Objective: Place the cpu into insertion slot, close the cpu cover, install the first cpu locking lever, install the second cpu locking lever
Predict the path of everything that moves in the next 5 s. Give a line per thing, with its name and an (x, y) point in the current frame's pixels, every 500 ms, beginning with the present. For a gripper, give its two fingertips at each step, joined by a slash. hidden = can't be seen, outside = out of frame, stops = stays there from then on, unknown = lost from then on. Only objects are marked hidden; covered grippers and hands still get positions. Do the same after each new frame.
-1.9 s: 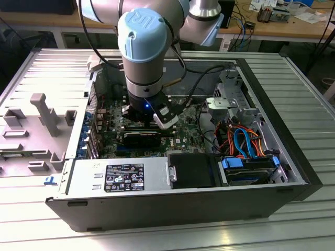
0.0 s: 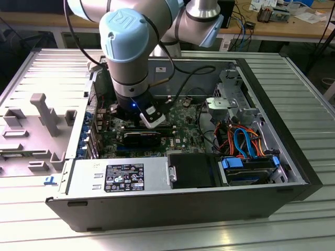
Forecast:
gripper: (138, 123)/(137, 123) (137, 122)/(137, 122) (137, 123)/(137, 123) (137, 124)/(137, 124) (137, 124)/(137, 124) (137, 124)/(137, 124) (142, 120)/(141, 120) (146, 118)/(146, 118) (148, 117)/(148, 118) (151, 115)/(150, 115) (152, 115)/(152, 115)

